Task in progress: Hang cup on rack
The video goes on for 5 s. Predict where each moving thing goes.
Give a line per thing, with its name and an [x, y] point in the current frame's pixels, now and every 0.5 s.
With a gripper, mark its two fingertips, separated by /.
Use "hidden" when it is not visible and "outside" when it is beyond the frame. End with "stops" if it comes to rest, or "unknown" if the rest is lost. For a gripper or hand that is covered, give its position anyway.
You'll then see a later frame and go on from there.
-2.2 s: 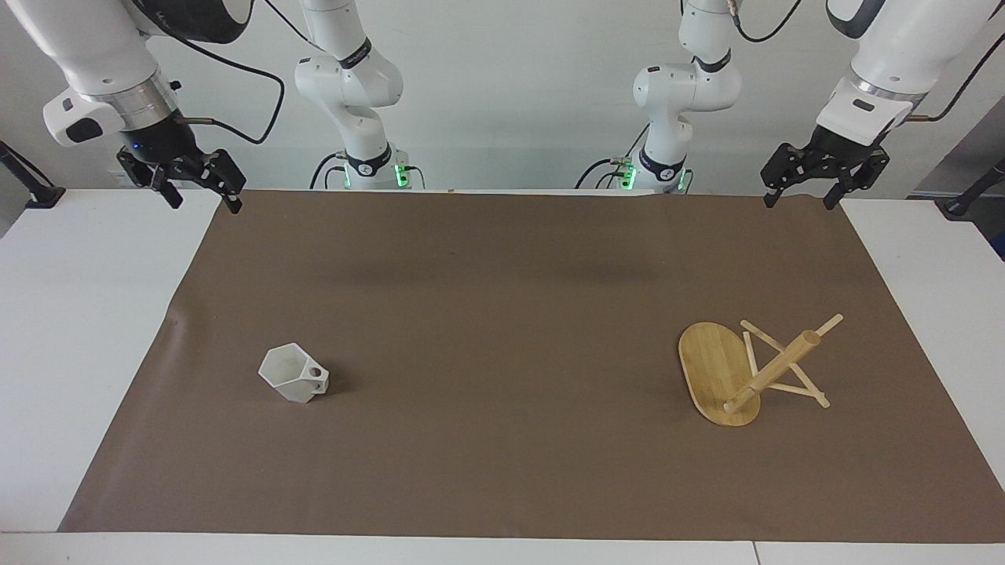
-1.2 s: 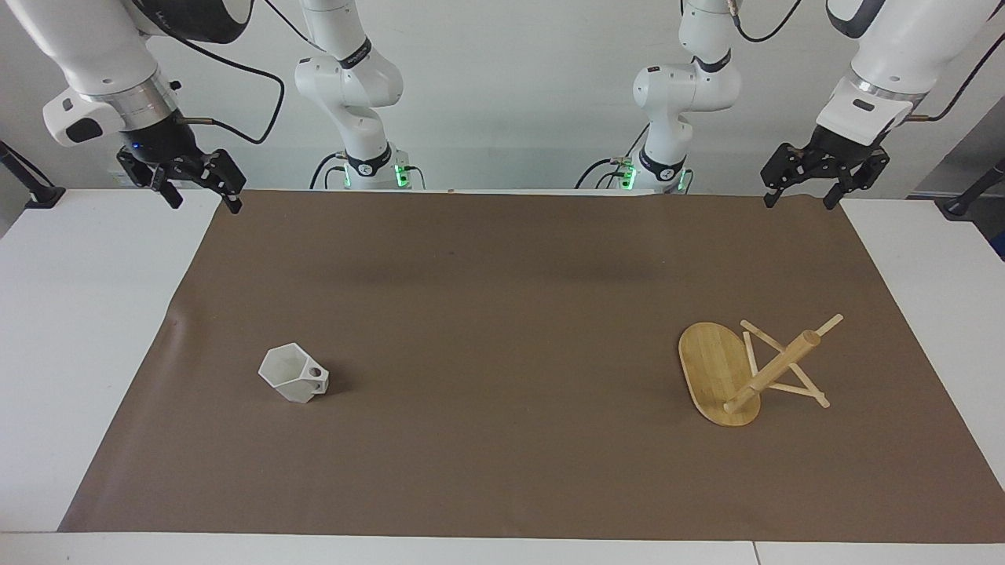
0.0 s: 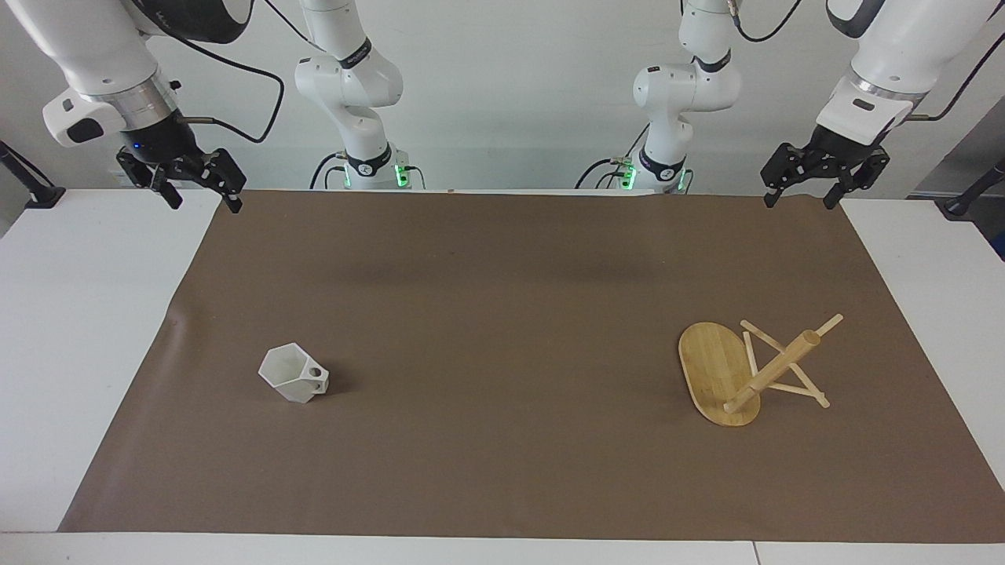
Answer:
white hexagonal cup: [294, 374] [294, 374] [294, 374] [294, 374] [294, 374] [294, 374] [294, 374] [293, 373] [292, 372] [309, 356] [380, 309]
robot's right gripper: [179, 205]/[235, 208] [179, 205]/[235, 208] [179, 205]/[235, 208] [182, 218]/[237, 222] [214, 292]/[265, 295] [227, 345]/[275, 348] [232, 361]/[280, 364] [247, 370]/[278, 372] [266, 373]/[268, 374] [278, 364]/[280, 364] [347, 314]/[349, 313]

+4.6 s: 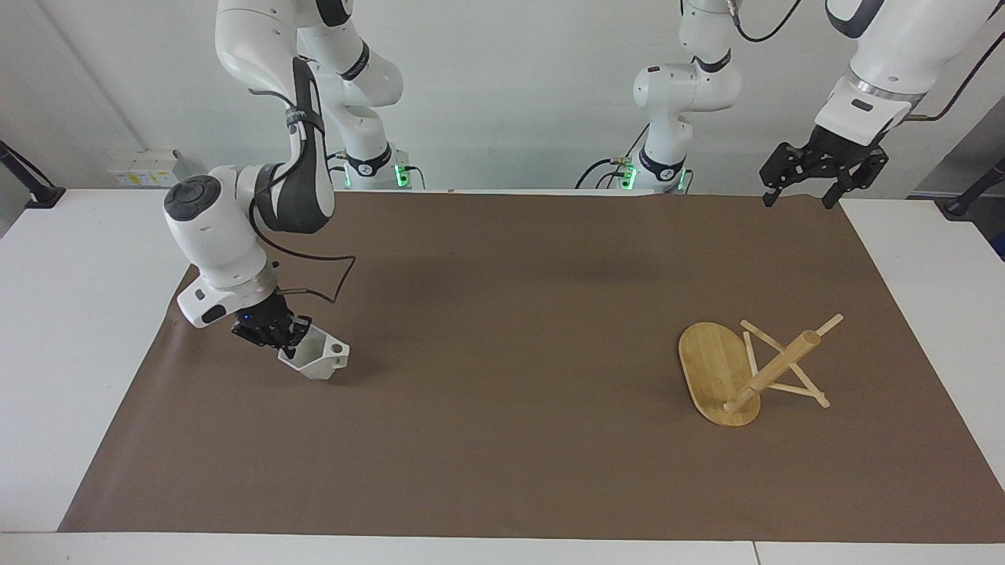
white hexagonal cup: [314, 352] [400, 296] [504, 266] [592, 239] [629, 223] [634, 220] stops
robot's left gripper: [771, 202]/[826, 203] [769, 200]/[824, 201] [745, 206]/[786, 195] [722, 217]/[737, 192] [698, 240]/[692, 201] [695, 270]/[677, 222] [683, 264]/[667, 216] [671, 256]/[656, 207] [658, 250]/[645, 202] [655, 249]/[643, 205] [655, 246]/[645, 210]
robot's right gripper: [289, 355]/[291, 355] [374, 306]/[376, 305] [484, 277]/[486, 276] [573, 252]/[575, 251] [606, 234]/[608, 233] stops

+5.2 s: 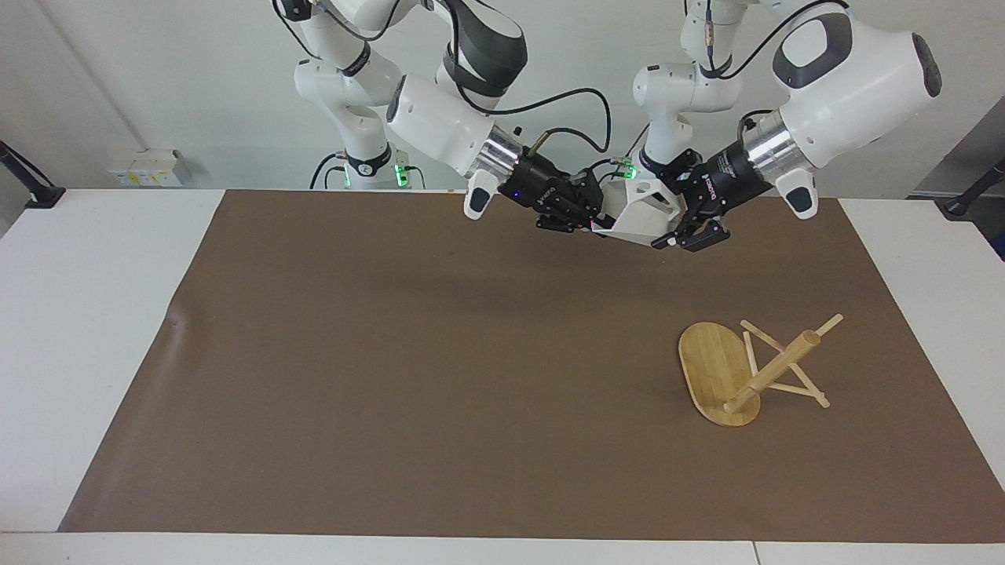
white hexagonal cup: [639, 212] [646, 225] [661, 264] [680, 303] [696, 316] [704, 325] [710, 335] [719, 338] [728, 339] [741, 340] [746, 342]
robot's left gripper: [656, 244]/[645, 208] [669, 255]/[652, 220] [689, 286]/[662, 254] [704, 309]/[673, 282] [716, 318]/[684, 294] [720, 326]/[687, 305] [722, 333]/[689, 315] [730, 334]/[697, 317] [738, 334]/[704, 319] [748, 334]/[715, 321] [749, 336]/[717, 324]
robot's right gripper: [608, 232]/[614, 227] [587, 240]/[621, 215] [577, 249]/[613, 225] [513, 294]/[556, 273] [424, 311]/[474, 297] [307, 314]/[359, 303] [271, 285]/[322, 280] [256, 248]/[310, 246] [244, 222]/[299, 220] [221, 216]/[275, 217] [211, 216]/[265, 218]

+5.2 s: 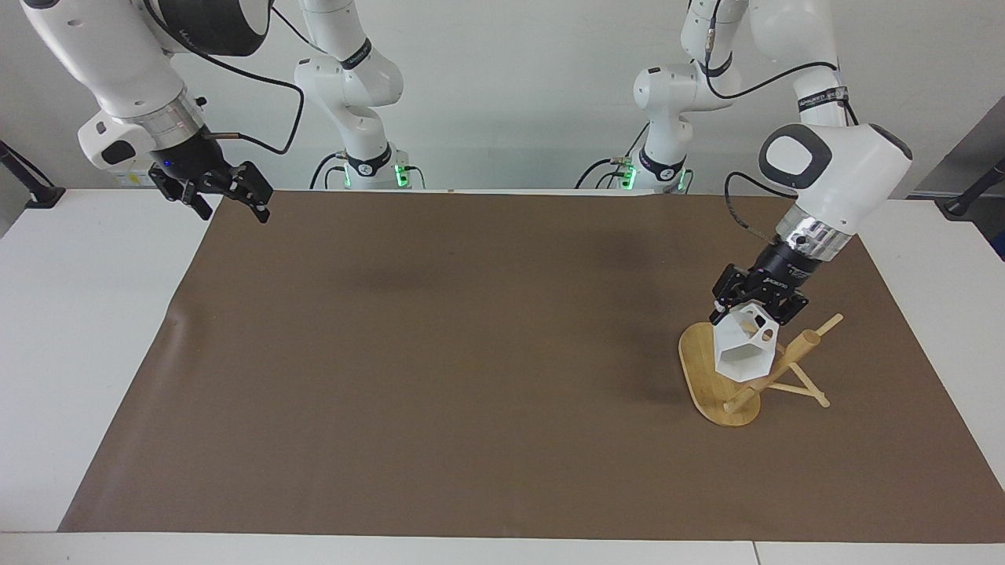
white hexagonal cup: [746, 342] [746, 344] [747, 357] stops
robot's left gripper: [749, 336]/[717, 324] [750, 336]/[718, 324] [765, 336]/[721, 319] [770, 328]/[722, 308] [769, 308]/[725, 274] [765, 288]/[741, 251] [770, 273]/[768, 241] [776, 253]/[804, 234] [788, 217]/[837, 210] [782, 195]/[837, 194] [779, 191]/[834, 189]
robot's right gripper: [209, 216]/[263, 218] [197, 216]/[250, 219] [188, 216]/[242, 219] [195, 218]/[249, 220] stops

